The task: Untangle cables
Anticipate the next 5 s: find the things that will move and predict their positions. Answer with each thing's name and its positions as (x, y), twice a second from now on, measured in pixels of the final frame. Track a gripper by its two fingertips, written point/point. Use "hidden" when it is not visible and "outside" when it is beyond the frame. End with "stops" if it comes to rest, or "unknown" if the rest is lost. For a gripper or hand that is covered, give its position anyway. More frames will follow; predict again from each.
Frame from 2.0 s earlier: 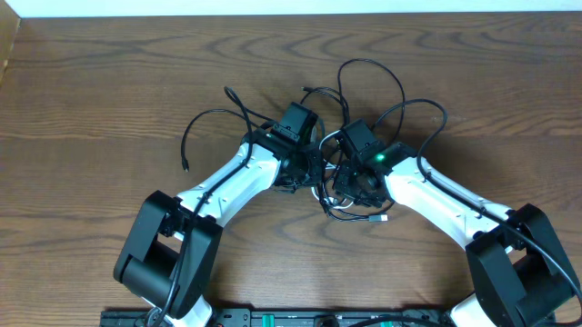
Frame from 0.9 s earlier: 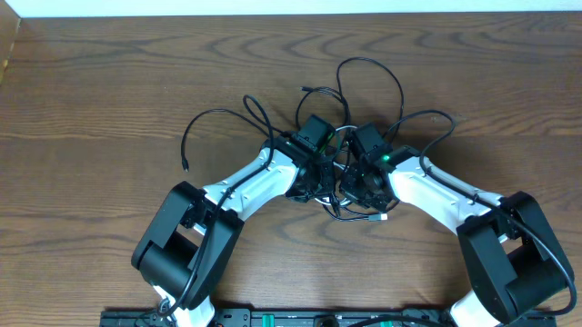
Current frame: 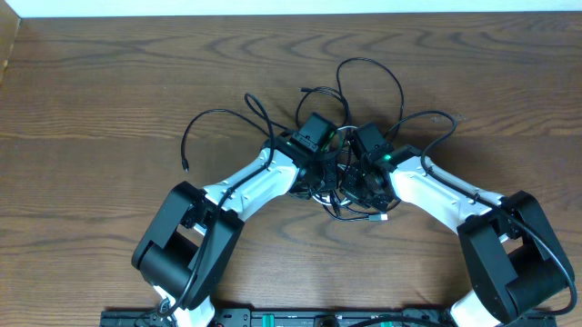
white cable: (337, 169) (337, 169) (337, 168) (338, 167) (340, 162) (343, 157) (333, 146) (318, 132) (342, 143) (356, 139) (367, 132)
long black cable: (320, 130) (320, 130) (320, 130) (319, 130) (317, 128) (315, 127) (308, 123) (298, 117) (307, 123) stops
shorter black cable: (341, 161) (341, 161) (341, 161) (340, 161) (333, 157) (325, 154) (310, 151) (292, 148) (285, 183) (279, 193) (273, 196)
robot's left gripper: (328, 187)/(333, 186) (333, 185)/(341, 185) (335, 189)/(342, 188) (329, 182)/(335, 181) (332, 185)/(338, 184) (300, 161)/(302, 161) (234, 125)/(236, 124) (225, 145)/(226, 144) (163, 167)/(165, 167) (147, 160)/(148, 159) (224, 155)/(242, 143)
robot's right gripper: (351, 196)/(352, 197) (351, 197)/(352, 198) (354, 198)/(355, 199) (354, 199)/(354, 199) (354, 200)/(354, 200) (362, 201)/(362, 201) (372, 161)/(372, 161) (358, 133)/(358, 133) (442, 166)/(442, 166) (447, 146)/(447, 146) (385, 143)/(385, 143)

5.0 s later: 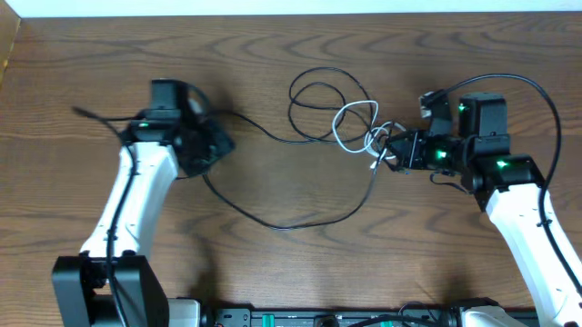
white cable: (366, 132) (373, 140) (381, 142) (382, 142) (382, 142) (382, 141) (383, 141) (384, 140) (384, 140) (380, 139) (377, 138)
shorter black cable: (273, 197) (284, 188) (298, 185) (298, 185) (298, 185) (298, 185) (298, 185) (298, 185) (294, 185) (284, 184) (280, 181)
robot's left gripper: (220, 155)/(237, 143) (256, 157)/(277, 148) (294, 153)/(315, 149) (344, 156)/(363, 154) (366, 160)/(385, 161) (366, 158)/(386, 157) (376, 156)/(392, 156) (383, 164)/(397, 164) (375, 155)/(376, 155) (373, 146)/(374, 145) (375, 137)/(377, 137)
robot's right gripper: (386, 143)/(386, 143) (398, 176)/(414, 181) (408, 189)/(428, 197) (400, 205)/(415, 211) (400, 203)/(407, 206) (400, 200)/(406, 203) (400, 200)/(406, 203) (400, 200)/(406, 203) (400, 200)/(406, 203) (364, 171)/(371, 175) (367, 182)/(373, 186)

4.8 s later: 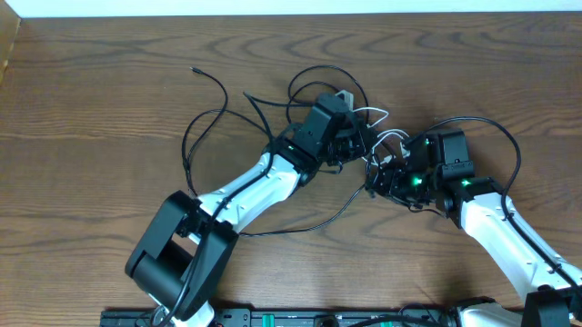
white cable: (377, 138) (376, 138) (374, 136) (369, 137) (360, 135) (356, 129) (357, 127) (358, 127) (360, 128) (361, 130) (353, 130)
long black cable: (305, 122) (305, 122) (305, 122) (305, 122) (296, 119) (291, 116) (293, 118) stops
shorter black cable: (280, 182) (280, 181) (280, 181) (284, 184) (293, 175) (290, 159) (287, 154) stops
robot's left gripper: (376, 138)/(377, 138) (376, 138)/(377, 138) (381, 143)/(382, 142) (368, 135)/(369, 135) (350, 137)/(351, 136) (332, 128)/(333, 128) (350, 142)/(352, 141) (355, 145)/(356, 145) (362, 145)/(363, 144) (369, 143)/(370, 142) (346, 170)/(347, 169)
robot's right gripper: (367, 182)/(373, 186) (367, 175)/(373, 178) (375, 163)/(375, 163) (383, 188)/(383, 188) (417, 198)/(417, 198) (366, 176)/(380, 182) (352, 178)/(368, 179) (360, 175)/(371, 175) (360, 177)/(368, 177) (360, 179)/(360, 179) (350, 150)/(350, 150)

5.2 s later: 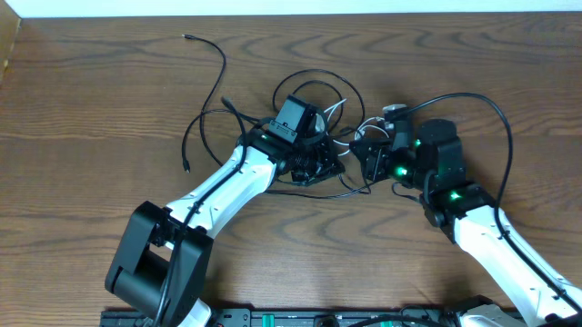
white cable: (350, 130) (340, 128) (329, 116) (327, 118) (327, 119) (326, 119) (327, 119) (327, 119) (325, 120) (317, 122) (310, 122)
long black cable: (295, 122) (290, 117) (285, 119) (290, 121) (293, 127) (288, 136) (289, 136) (290, 134) (286, 133) (281, 130) (279, 127)
shorter black cable: (286, 152) (285, 153) (283, 156) (280, 153) (280, 157) (280, 160) (280, 160) (280, 160) (283, 162) (315, 180) (340, 201)
robot's left gripper: (343, 170)/(344, 170) (307, 143)/(308, 142) (296, 104)/(297, 103) (322, 113)/(323, 113) (356, 170)/(357, 171) (310, 170)/(312, 171) (329, 176)/(330, 177) (321, 161)/(323, 162) (311, 161)/(312, 161) (265, 149)/(267, 149) (240, 143)/(242, 143)
robot's right gripper: (351, 144)/(351, 144) (386, 178)/(386, 178) (411, 179)/(428, 187) (375, 157)/(400, 162) (367, 145)/(390, 148) (375, 162)/(400, 169) (382, 170)/(408, 180) (371, 172)/(396, 191) (367, 181)/(369, 182) (427, 177)/(427, 177) (537, 140)/(537, 140)

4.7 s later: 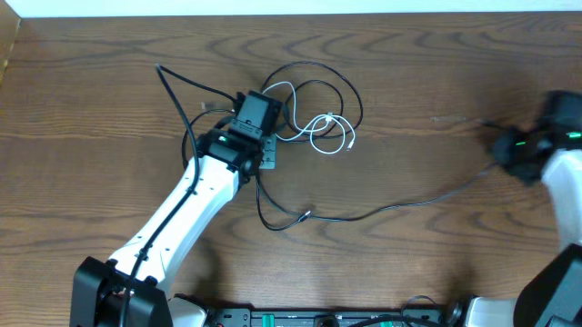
white cable: (311, 123) (309, 121) (305, 120) (300, 119) (298, 117) stops
long black cable: (279, 127) (279, 127) (274, 127) (268, 128) (265, 126) stops
shorter black cable: (341, 193) (340, 207) (344, 213) (350, 213) (350, 213) (350, 213) (350, 213) (368, 204) (398, 191) (429, 177) (464, 165)
robot's left gripper: (250, 146)/(251, 146) (240, 143)/(241, 143) (239, 143)/(241, 143) (214, 141)/(215, 141) (200, 124)/(202, 124) (188, 120)/(190, 120) stops
robot's right gripper: (501, 156)/(501, 156) (484, 129)/(484, 129) (390, 139)/(416, 135) (308, 173)/(329, 155) (279, 223)/(296, 201) (262, 233)/(280, 205) (248, 236)/(265, 212) (252, 236)/(269, 216) (285, 211)/(285, 211) (371, 134)/(371, 134) (466, 145)/(466, 145)

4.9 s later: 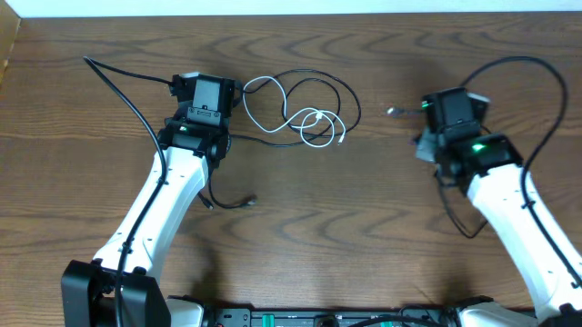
shorter black cable: (457, 165) (489, 164) (521, 163) (520, 157) (518, 152) (518, 152) (518, 152) (518, 149) (521, 141) (532, 144) (556, 167)
robot's right gripper: (449, 143)/(449, 143) (522, 146)/(522, 146) (527, 148)/(528, 148) (503, 132)/(504, 133) (481, 119)/(489, 127) (477, 110)/(489, 123) (486, 109)/(497, 124) (488, 98)/(498, 112) (487, 103)/(498, 117) (494, 120)/(494, 120) (564, 147)/(564, 147)

